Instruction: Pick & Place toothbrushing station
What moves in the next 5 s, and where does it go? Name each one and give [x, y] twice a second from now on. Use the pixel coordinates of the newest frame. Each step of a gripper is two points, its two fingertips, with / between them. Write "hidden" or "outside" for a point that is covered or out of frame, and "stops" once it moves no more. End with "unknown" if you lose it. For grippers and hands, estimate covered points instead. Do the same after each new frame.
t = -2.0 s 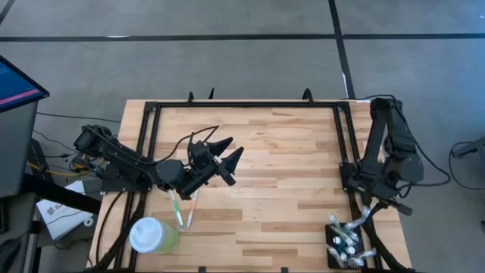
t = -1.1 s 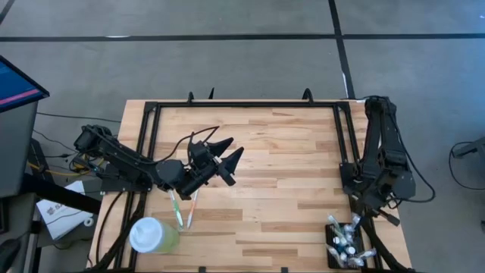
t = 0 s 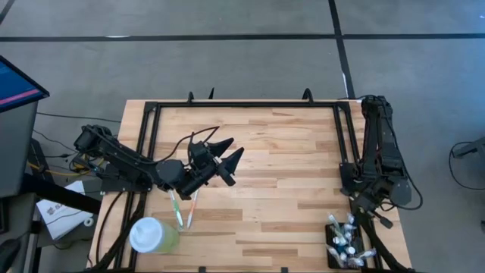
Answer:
robot's right gripper: [349, 227]/[348, 225] [349, 227]/[347, 225] [352, 230]/[344, 223] [357, 233]/[346, 225] [357, 221]/[351, 217] [359, 211]/[359, 211] [357, 223]/[357, 223] [355, 225]/[355, 225] stops

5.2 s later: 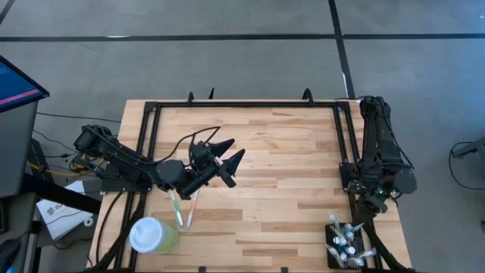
robot's left gripper: [235, 140]/[244, 149] [235, 140]/[244, 149] [235, 140]/[244, 149] [235, 139]/[245, 149] [235, 139]/[245, 149] [235, 138]/[245, 147] [235, 138]/[245, 148] [235, 137]/[245, 147] [237, 134]/[247, 144] [247, 137]/[253, 143] [249, 150]/[253, 153]
robot's right gripper: [352, 226]/[352, 226] [354, 221]/[354, 221] [348, 217]/[348, 217] [337, 215]/[337, 215] [327, 206]/[327, 206] [310, 201]/[310, 201] [298, 180]/[298, 180] [295, 163]/[295, 163] [294, 146]/[294, 146] [296, 149]/[296, 149] [295, 153]/[295, 153]

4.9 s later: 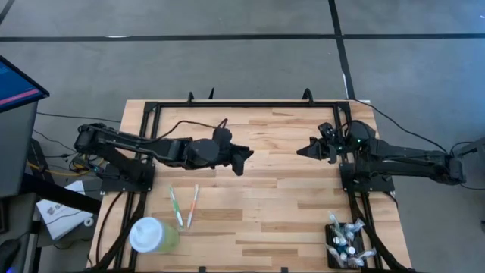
green and white toothbrush: [177, 208] [177, 208] [177, 208] [177, 208] [177, 208] [177, 208] [177, 208] [180, 208] [181, 207] [184, 196] [187, 190]
robot's left gripper: [250, 147]/[254, 150] [238, 164]/[239, 165] [203, 183]/[203, 183] [185, 195]/[190, 196] [171, 201]/[182, 202] [170, 207]/[181, 207] [172, 211]/[182, 211] [177, 208]/[184, 208] [180, 207]/[181, 207] [183, 199]/[184, 199] [186, 195]/[186, 195]
robot's right gripper: [296, 152]/[296, 152] [290, 154]/[290, 154] [285, 156]/[285, 156] stops

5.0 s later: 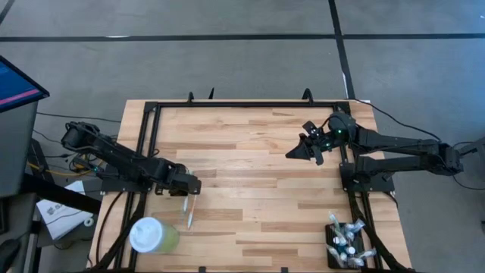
green and white toothbrush: [187, 190] [187, 189] [189, 184] [198, 173] [213, 162] [228, 150] [253, 148] [275, 154] [281, 158] stops
robot's left gripper: [186, 195]/[186, 195] [186, 195]/[186, 195] [186, 189]/[186, 189] [194, 174]/[194, 174] [213, 166]/[213, 166] [227, 151]/[227, 151] [251, 156]/[251, 156] [275, 159]/[275, 159] [280, 164]/[280, 164] [280, 164]/[280, 164] [280, 160]/[280, 160]
robot's right gripper: [285, 156]/[285, 156] [285, 156]/[285, 156] [285, 155]/[285, 155] [285, 153]/[285, 153] [285, 153]/[285, 153] [288, 153]/[285, 152] [289, 152]/[284, 150] [290, 152]/[285, 149] [291, 148]/[285, 145] [285, 148]/[279, 145] [286, 146]/[280, 143]

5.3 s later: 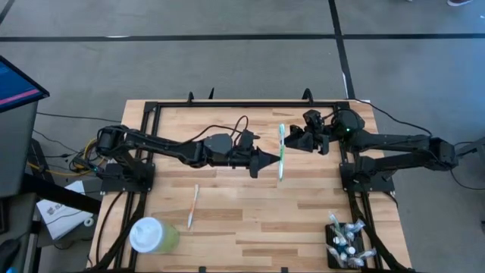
green and white toothbrush: [281, 152] [281, 154] [281, 153] [287, 155] [311, 167] [328, 180] [346, 187] [347, 203] [349, 218] [346, 220] [342, 223]
robot's left gripper: [280, 159]/[280, 159] [279, 160]/[279, 160] [279, 159]/[279, 159] [278, 164]/[278, 164] [273, 168]/[275, 170] [273, 172]/[275, 175] [272, 184]/[273, 187] [272, 177]/[274, 179] [272, 171]/[275, 172] stops
robot's right gripper: [285, 144]/[280, 142] [282, 143]/[278, 141] [278, 143]/[277, 143] [283, 146]/[283, 146] [308, 160]/[307, 159] [324, 173]/[324, 172] [342, 184]/[342, 184] [353, 213]/[353, 212] [352, 215]/[351, 214] [346, 216]/[345, 215] [339, 218]/[338, 217]

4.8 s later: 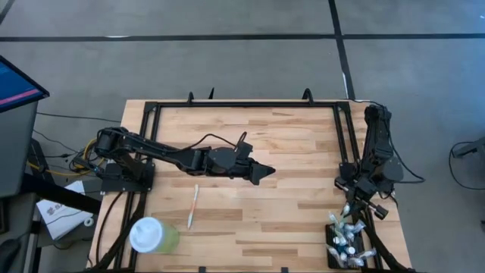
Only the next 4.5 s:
green and white toothbrush: [343, 221] [340, 226] stops
robot's right gripper: [343, 216]/[342, 215] [337, 220]/[336, 220] [338, 224]/[336, 223] [338, 225]/[336, 224] [337, 225]/[336, 224] [336, 224]/[332, 221] [341, 226]/[332, 219] [343, 214]/[335, 210] [335, 210]/[335, 210] [338, 221]/[338, 221]

